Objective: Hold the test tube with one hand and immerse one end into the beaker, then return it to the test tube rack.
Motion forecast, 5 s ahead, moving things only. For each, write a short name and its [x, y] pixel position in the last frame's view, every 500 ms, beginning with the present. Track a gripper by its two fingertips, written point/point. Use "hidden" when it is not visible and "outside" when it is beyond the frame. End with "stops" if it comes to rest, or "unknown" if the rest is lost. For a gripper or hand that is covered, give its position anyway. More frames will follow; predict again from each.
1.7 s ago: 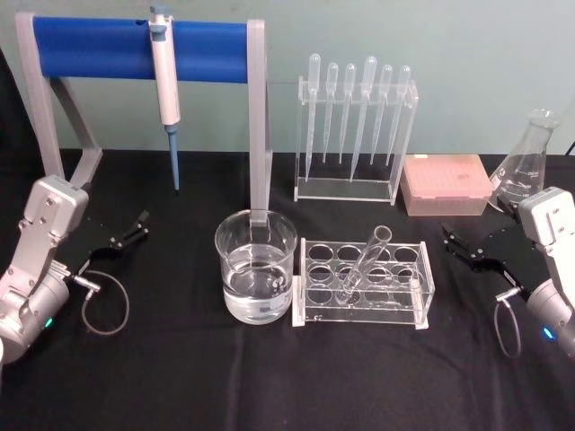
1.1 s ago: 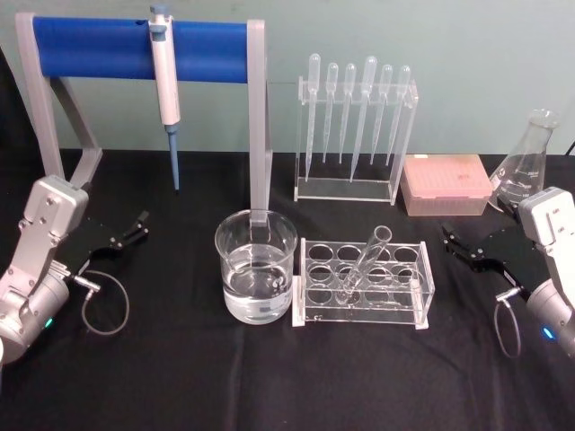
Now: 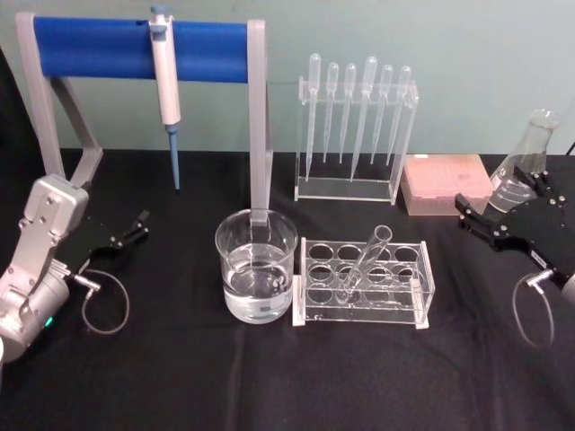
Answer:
glass test tube: [363, 266] [363, 266] [363, 266] [363, 266] [363, 266] [363, 266] [363, 266] [363, 264] [364, 257] [365, 251] [370, 218]
robot's right gripper: [459, 204]/[515, 174] [439, 256]/[485, 217] [410, 311]/[441, 256] [381, 295]/[408, 242] [357, 280]/[384, 229] [345, 275]/[372, 226] [347, 272]/[371, 228] [354, 259]/[366, 239] [358, 255]/[365, 243] [360, 234]/[366, 221] [367, 195]/[372, 182]

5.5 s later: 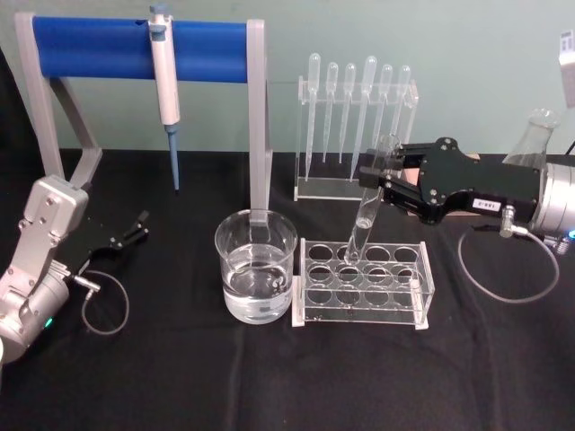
robot's right gripper: [364, 179]/[369, 166] [360, 167]/[365, 154] stops

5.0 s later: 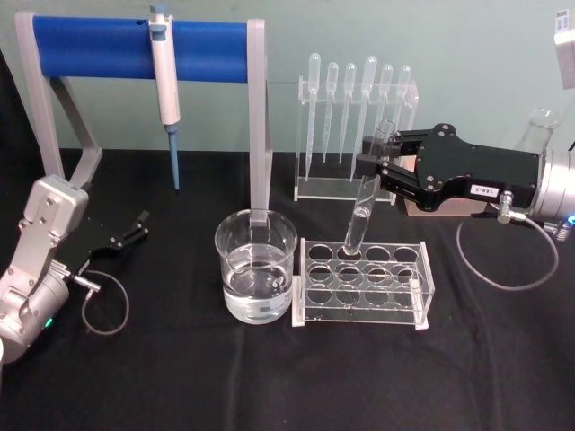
glass test tube: [368, 189] [368, 189] [368, 189] [368, 189] [368, 189] [368, 189] [368, 189] [346, 170] [301, 163] [274, 181] [262, 208]
robot's right gripper: [361, 167]/[366, 154] [361, 167]/[366, 154] [361, 167]/[366, 154] [361, 167]/[366, 154] [361, 167]/[366, 154] [361, 167]/[366, 154] [361, 167]/[366, 154] [344, 147]/[349, 134] [285, 131]/[289, 118] [263, 163]/[266, 150] [251, 191]/[254, 178]

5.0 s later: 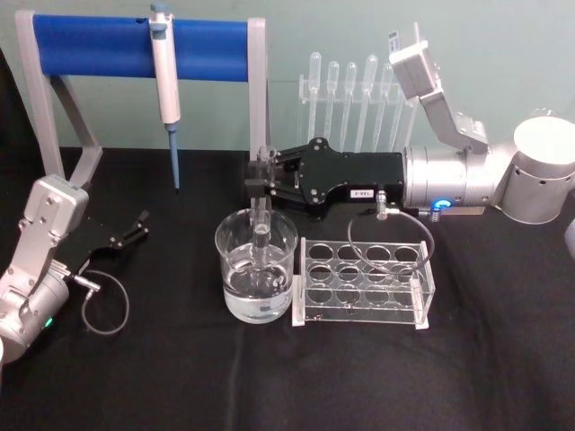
glass test tube: [262, 208] [264, 229] [268, 233] [261, 235] stops
robot's right gripper: [251, 191]/[254, 178] [253, 214]/[255, 200] [256, 218]/[258, 205] [250, 219]/[253, 206] stops

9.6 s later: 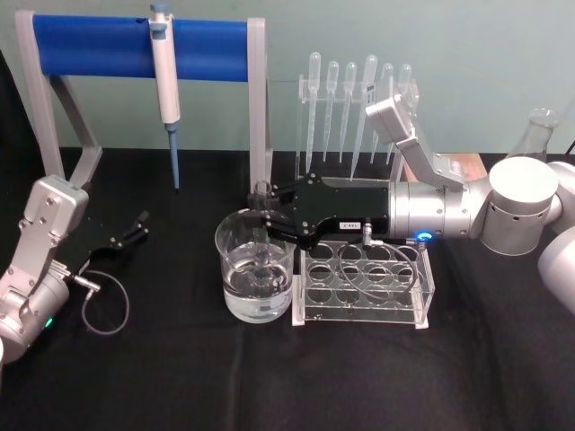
glass test tube: [261, 237] [261, 237] [293, 218] [325, 199] [358, 181] [366, 202] [370, 220] [364, 234] [360, 244] [359, 249] [359, 254]
robot's right gripper: [250, 221]/[253, 209] [250, 221]/[253, 209] [254, 165]/[256, 150] [273, 133]/[276, 117] [351, 165]/[354, 149] [363, 198]/[366, 183] [362, 204]/[366, 190] [355, 218]/[359, 205] [352, 228]/[356, 215] [350, 235]/[354, 223] [348, 237]/[354, 221]

